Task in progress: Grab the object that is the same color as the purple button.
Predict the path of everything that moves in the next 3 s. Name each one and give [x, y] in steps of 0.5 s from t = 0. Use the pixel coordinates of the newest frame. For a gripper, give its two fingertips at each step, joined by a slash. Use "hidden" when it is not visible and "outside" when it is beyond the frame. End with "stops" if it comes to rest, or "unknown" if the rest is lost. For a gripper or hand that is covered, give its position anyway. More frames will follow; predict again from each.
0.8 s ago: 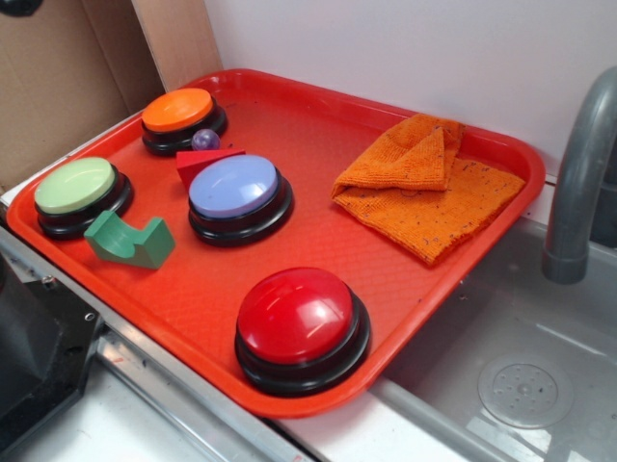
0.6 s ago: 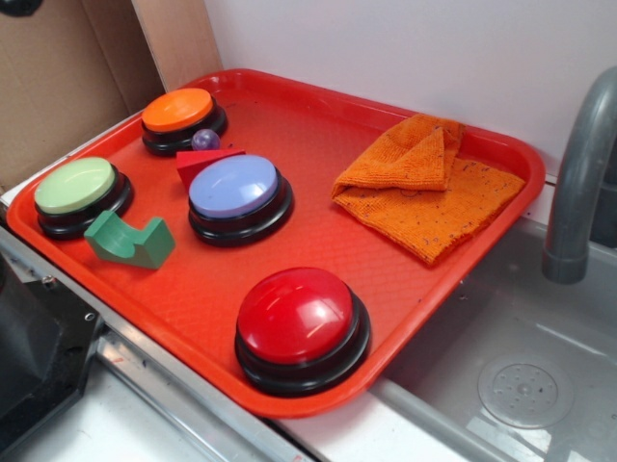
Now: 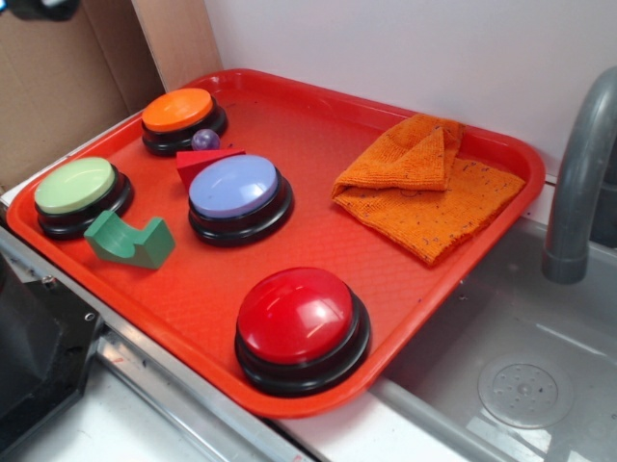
robot's right gripper: [1, 9]/[58, 11] [56, 24]/[130, 15] [114, 76]/[187, 57] [160, 141]/[225, 123] [187, 163]/[246, 144] [198, 162]/[238, 148] [187, 112]/[230, 106]

